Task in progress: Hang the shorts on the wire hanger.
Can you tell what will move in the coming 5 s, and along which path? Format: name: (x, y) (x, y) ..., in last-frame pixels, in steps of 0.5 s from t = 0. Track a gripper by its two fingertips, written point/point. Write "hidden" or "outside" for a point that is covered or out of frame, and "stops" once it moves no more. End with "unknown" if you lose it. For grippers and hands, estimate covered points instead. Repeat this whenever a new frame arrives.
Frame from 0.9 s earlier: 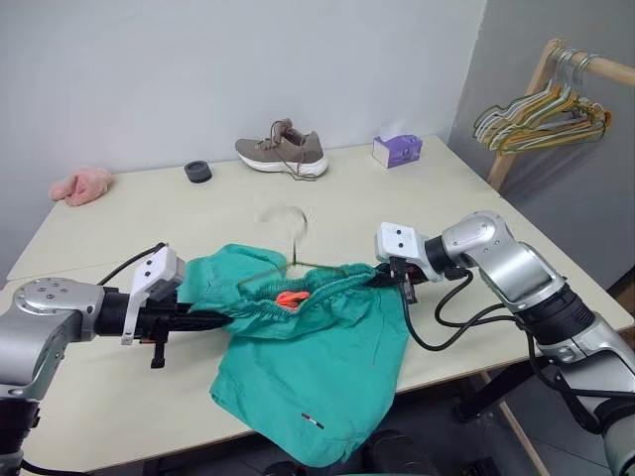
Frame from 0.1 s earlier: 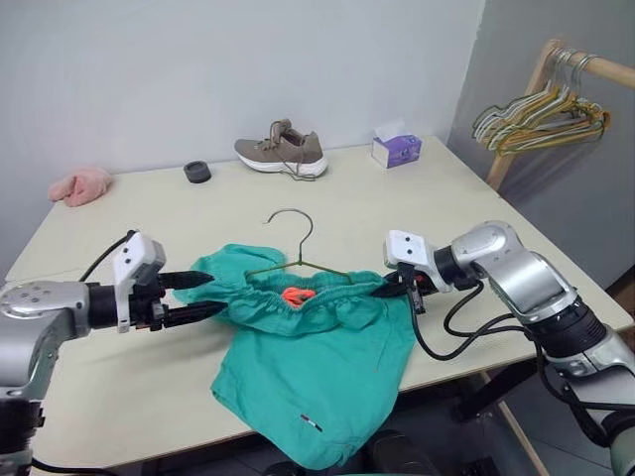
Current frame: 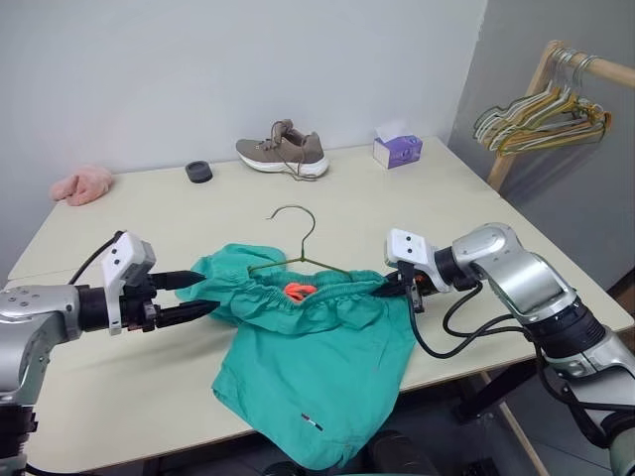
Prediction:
teal shorts: (308, 342) (339, 321) (420, 308) (527, 294) (595, 253) (597, 253) (599, 253) (602, 255) (604, 261) (605, 293) (629, 412)
green wire hanger: (302, 266) (373, 232) (487, 225) (600, 233) hidden hidden hidden hidden hidden hidden hidden
left gripper: (207, 277)/(221, 303) (243, 276)/(255, 303) (305, 261)/(313, 298) (376, 233)/(382, 283) (418, 184)/(436, 240) (435, 174)/(459, 226) (452, 163)/(482, 211) (460, 161)/(491, 208) (426, 167)/(457, 209) (267, 198)/(310, 216) (128, 266)/(194, 262)
right gripper: (370, 294)/(372, 289) (417, 287)/(419, 283) (507, 299)/(509, 295) (601, 319)/(603, 314) outside outside outside outside outside (455, 200)/(496, 178) (350, 244)/(379, 221)

